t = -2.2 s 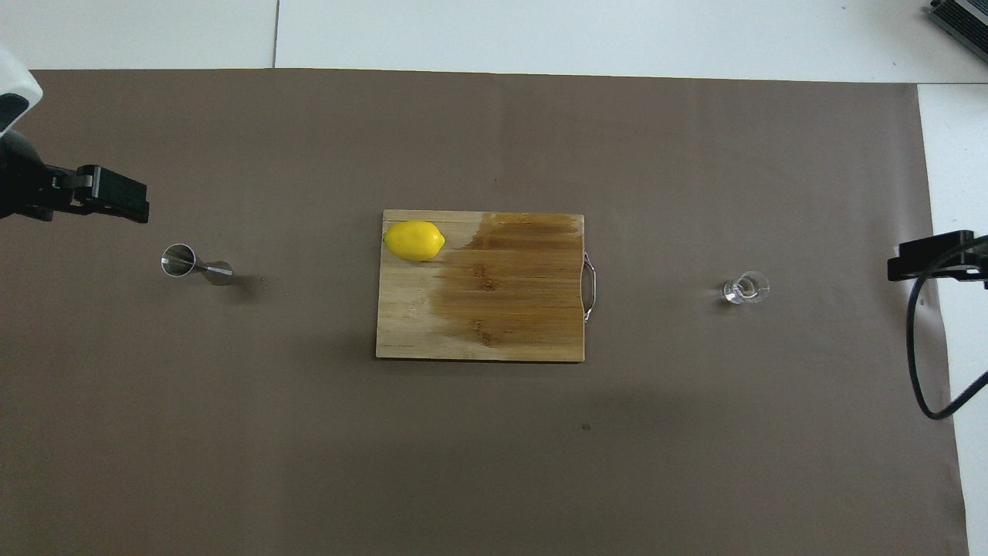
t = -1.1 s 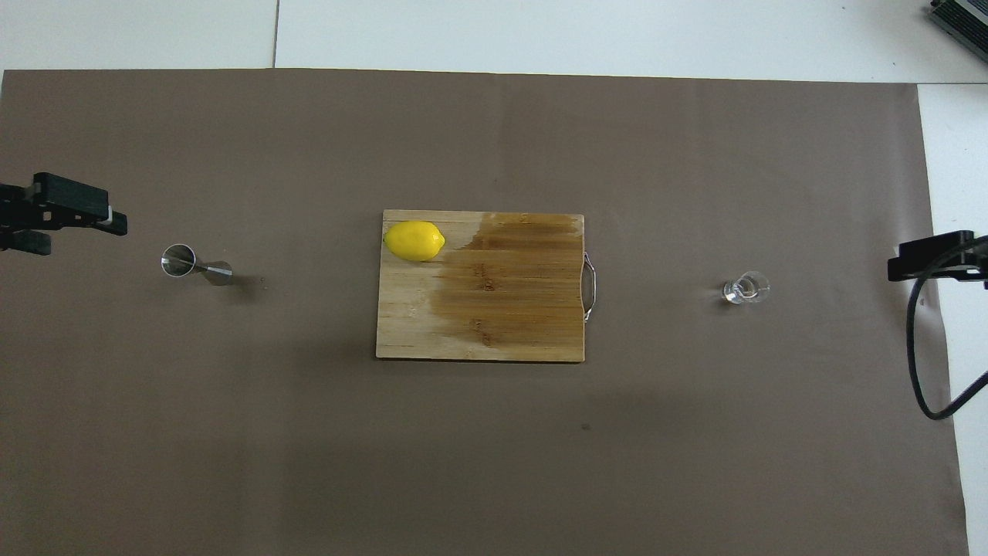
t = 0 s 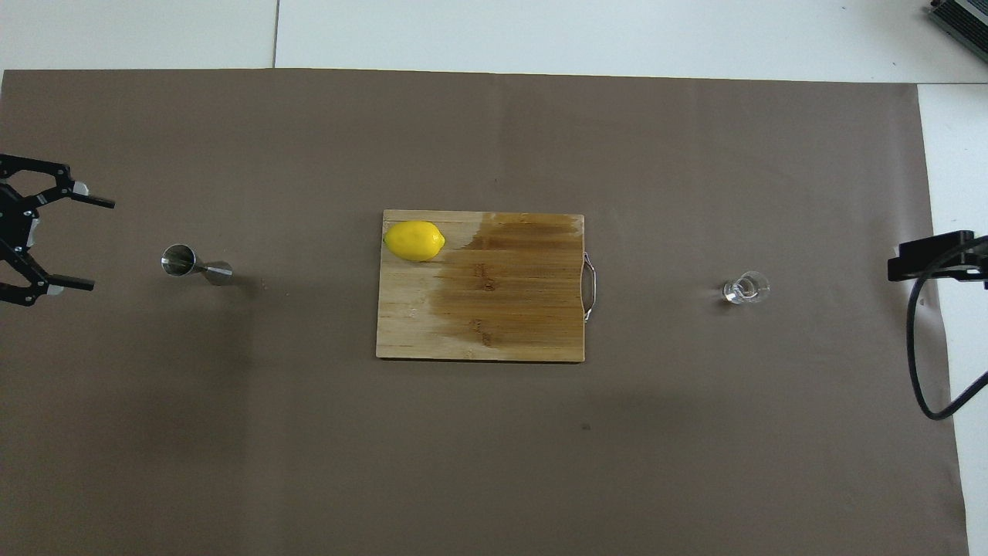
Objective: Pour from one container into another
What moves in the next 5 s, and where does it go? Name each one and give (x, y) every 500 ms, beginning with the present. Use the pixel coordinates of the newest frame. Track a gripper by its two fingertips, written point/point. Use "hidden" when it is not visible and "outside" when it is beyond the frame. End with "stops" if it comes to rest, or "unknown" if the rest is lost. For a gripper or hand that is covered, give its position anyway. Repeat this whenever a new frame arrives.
robot's left gripper: (109, 207)/(90, 282) (113, 206)/(99, 280) (115, 195)/(108, 266) (129, 200)/(117, 268) (149, 217)/(134, 280) (158, 228)/(144, 287) (150, 229)/(138, 287) (159, 231)/(149, 288) (168, 230)/(158, 288) (175, 228)/(166, 285) (181, 229)/(171, 286)

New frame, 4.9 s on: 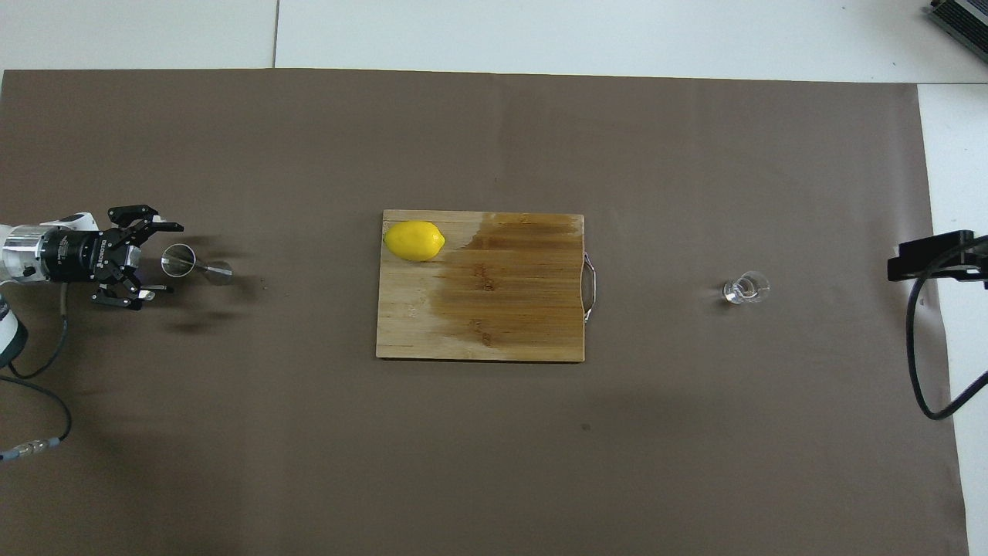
steel jigger: (195, 264) (195, 264) (195, 264) (195, 260) (202, 251) (249, 231) (354, 214) (453, 224) (476, 232) (515, 242) (532, 252)
robot's left gripper: (178, 229)/(169, 286) (189, 228)/(179, 285) (192, 235)/(185, 279) (194, 241)/(189, 273) (205, 229)/(199, 262) (254, 205)/(247, 240) (379, 190)/(371, 227) (473, 207)/(465, 244) (533, 229)/(523, 266) (539, 228)/(532, 264) (546, 235)/(539, 270)

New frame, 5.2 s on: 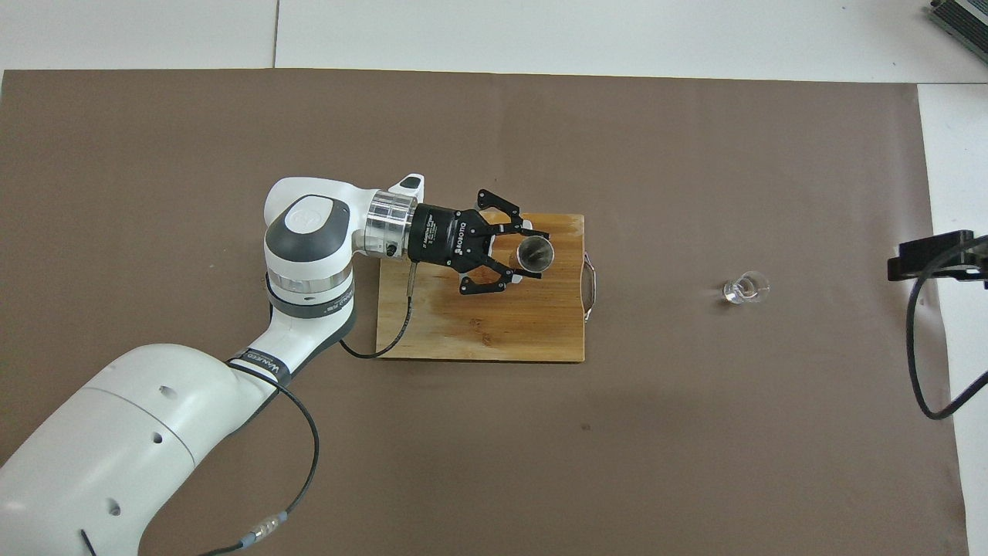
steel jigger: (534, 255) (554, 264) (557, 264) (562, 263) (562, 263) (555, 257) stops
robot's left gripper: (550, 241)/(544, 275) (566, 246)/(560, 279) (571, 245)/(565, 278) (573, 245)/(567, 277) (573, 244)/(567, 276) (570, 236)/(562, 280) (563, 226)/(553, 284) (541, 209)/(530, 268) (469, 164)/(458, 231) (329, 163)/(308, 231) (213, 223)/(162, 267)
robot's right gripper: (986, 278)/(896, 269) (986, 278)/(896, 269) (986, 278)/(896, 269) (986, 278)/(896, 269) (986, 278)/(896, 269) (986, 278)/(896, 269) (986, 278)/(896, 269) (986, 278)/(896, 269) (986, 278)/(896, 269) outside/(914, 257) (958, 231)/(897, 258)

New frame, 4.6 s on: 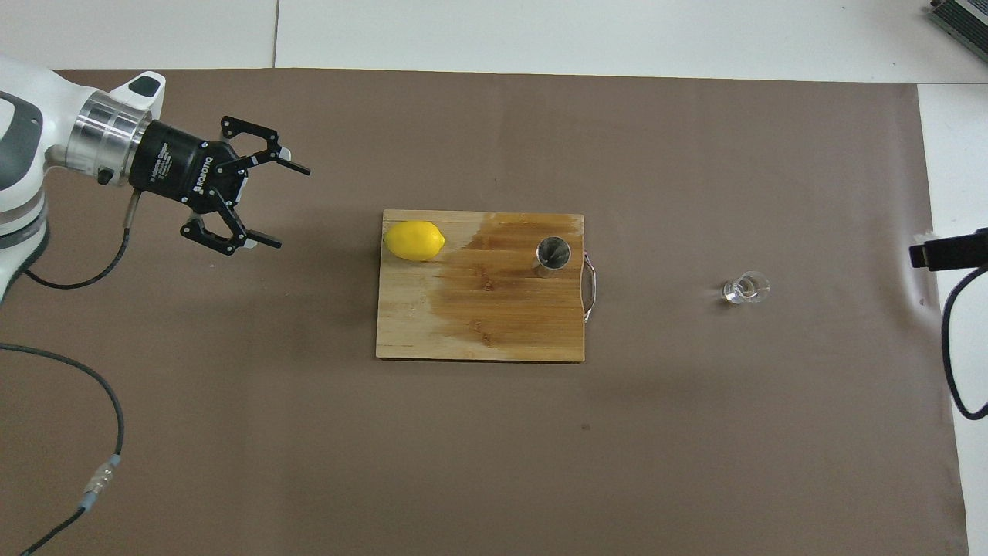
robot's left gripper: (306, 173)/(282, 239) (196, 230)/(140, 268) (117, 228)/(38, 237) (119, 243)/(41, 245) (134, 221)/(55, 219) (138, 222)/(59, 220) (123, 212)/(41, 210) (124, 207)/(41, 208) (126, 204)/(43, 210) (112, 204)/(28, 211) (115, 226)/(32, 234)
robot's right gripper: outside/(918, 255) (945, 230)/(888, 260) (870, 211)/(838, 255) (811, 228)/(795, 276) (766, 263)/(760, 312) (753, 273)/(750, 322) (749, 268)/(745, 317) (746, 270)/(743, 309) (743, 270)/(741, 308) (740, 273)/(738, 300) (739, 260)/(736, 286)

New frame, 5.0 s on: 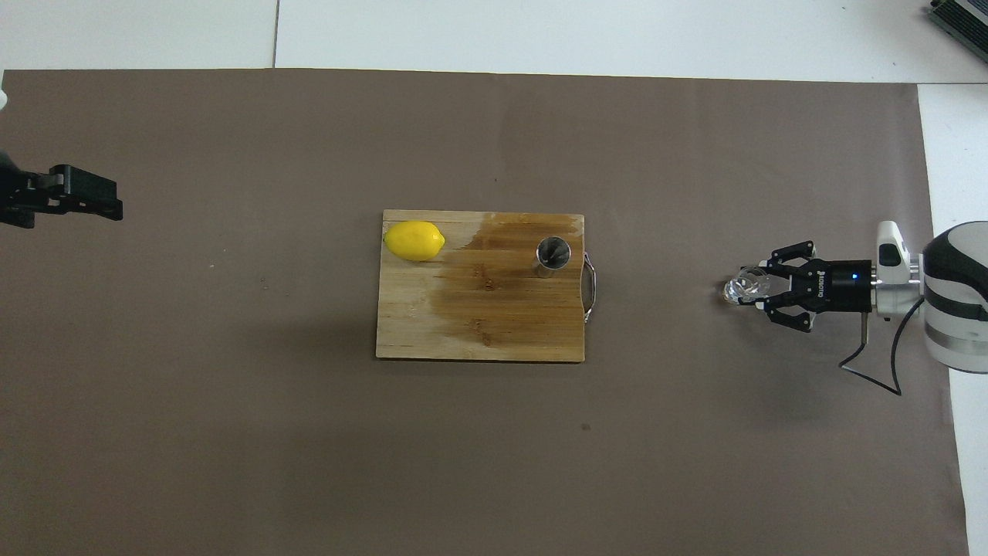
small clear glass: (746, 287) (723, 233) (684, 217) (641, 213) (608, 223) (593, 232) (591, 235) (588, 238) (586, 239) stops
robot's left gripper: (115, 227)/(32, 235) (113, 248)/(29, 256) stops
robot's right gripper: (739, 258)/(736, 285) (709, 209)/(705, 237) (662, 196)/(657, 225) (627, 203)/(621, 232) (603, 213)/(598, 243) (595, 226)/(588, 255) (589, 234)/(581, 263) (590, 231)/(580, 260) (593, 230)/(583, 259) (590, 237)/(580, 266) (591, 239)/(581, 268)

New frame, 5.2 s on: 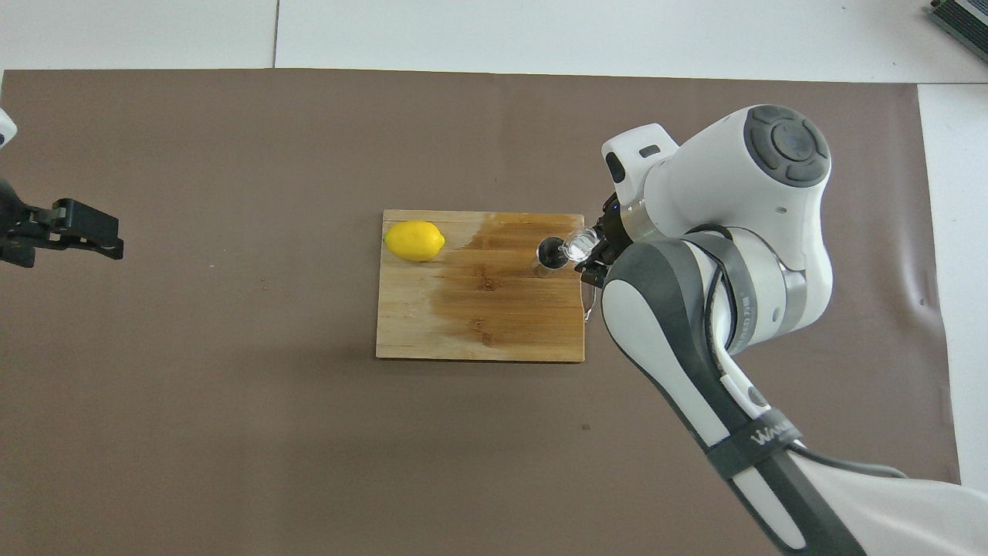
small clear glass: (582, 244) (582, 239) (575, 239) (574, 241) (567, 244) (567, 244) (567, 246) (568, 245) (624, 188) (768, 194) (794, 227)
robot's right gripper: (592, 236)/(583, 266) (594, 232)/(584, 261) (589, 231)/(579, 260) (590, 234)/(581, 262) (582, 234)/(573, 264) (585, 233)/(577, 262) (586, 234)/(578, 263) (578, 221)/(567, 249) (646, 174)/(638, 205) (757, 183)/(752, 212) (784, 239)/(784, 268)

